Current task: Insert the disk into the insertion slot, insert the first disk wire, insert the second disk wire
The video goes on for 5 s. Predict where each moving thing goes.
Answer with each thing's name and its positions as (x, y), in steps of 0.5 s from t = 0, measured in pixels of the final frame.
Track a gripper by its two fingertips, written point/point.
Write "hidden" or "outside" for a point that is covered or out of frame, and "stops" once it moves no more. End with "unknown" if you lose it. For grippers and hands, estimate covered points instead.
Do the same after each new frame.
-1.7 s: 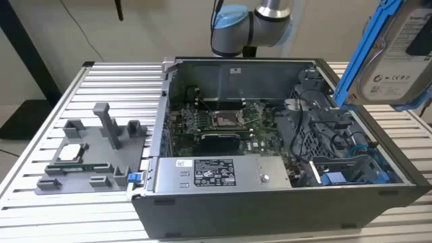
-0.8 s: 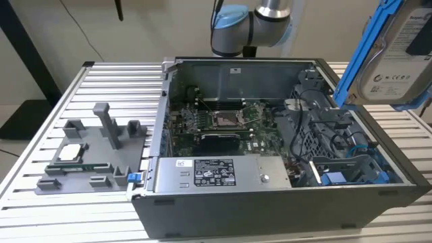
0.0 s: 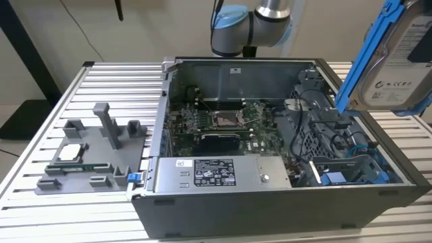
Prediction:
hard disk in blue caddy: (402, 58) (399, 63) (396, 69) (393, 74) (391, 79) (389, 84) (388, 89) (386, 93) (384, 98) (381, 103) (379, 107)
gripper: (409, 53)/(409, 53) (409, 62)/(409, 62) (406, 69)/(406, 69) (401, 76)/(401, 76) (397, 83)/(397, 83) (395, 87)/(395, 87) (394, 92)/(394, 92) (393, 97)/(393, 97) (390, 102)/(390, 102) (388, 107)/(388, 107) (385, 111)/(385, 111)

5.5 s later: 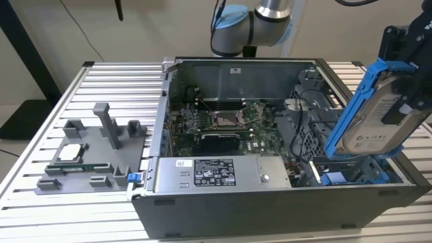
hard disk in blue caddy: (376, 112) (374, 116) (372, 119) (369, 122) (367, 124) (364, 127) (363, 129) (361, 131) (360, 132) (359, 134) (357, 136)
gripper: (384, 116)/(384, 116) (382, 119)/(382, 119) (380, 122)/(380, 122) (378, 125)/(378, 125) (375, 126)/(375, 126) (373, 128)/(373, 128) (371, 130)/(371, 130) (370, 132)/(370, 132) (368, 134)/(368, 134) (366, 135)/(366, 135) (365, 137)/(365, 137)

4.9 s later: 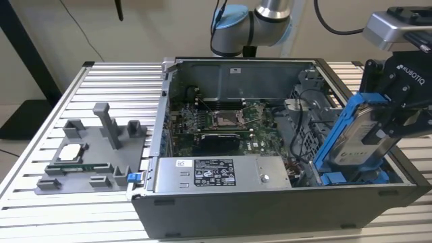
hard disk in blue caddy: (358, 136) (356, 138) (354, 141) (352, 144) (348, 152) (342, 163) (335, 182) stops
gripper: (365, 136)/(365, 136) (364, 138)/(364, 138) (361, 140)/(361, 140) (358, 144)/(358, 144) (358, 144)/(358, 144) (349, 119)/(379, 162) (353, 113)/(384, 156) (352, 111)/(384, 153) (349, 107)/(378, 147) (346, 105)/(375, 145) (341, 104)/(369, 143)

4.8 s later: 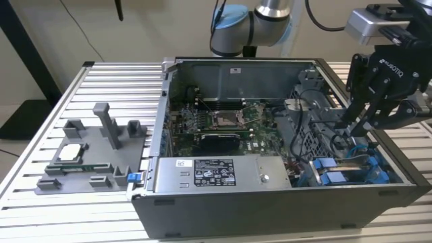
gripper: (343, 104)/(371, 144) (339, 102)/(366, 141) (338, 102)/(364, 140) (336, 102)/(362, 140) (336, 102)/(361, 140) (335, 103)/(360, 140) (335, 102)/(360, 140) (333, 102)/(358, 140) (333, 101)/(357, 139) (336, 109)/(352, 133) (341, 124)/(341, 124)

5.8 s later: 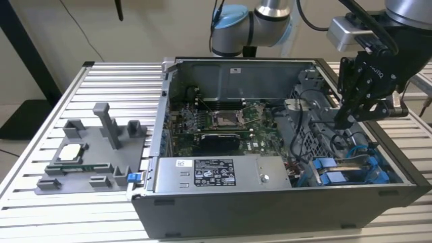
gripper: (342, 124)/(342, 124) (346, 127)/(346, 127) (351, 132)/(351, 132) (355, 136)/(355, 136) (358, 139)/(358, 139) (360, 141)/(360, 141) (362, 143)/(362, 143) (363, 144)/(363, 144) (363, 146)/(363, 146) (363, 147)/(363, 147) (363, 150)/(363, 150)

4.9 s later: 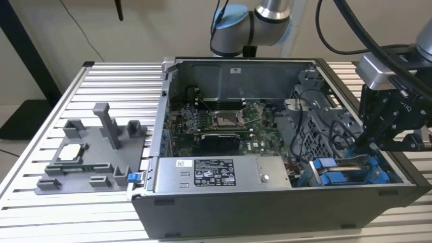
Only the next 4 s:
gripper: (363, 149)/(363, 149) (363, 152)/(363, 152) (361, 154)/(361, 154) (361, 154)/(361, 154) stops

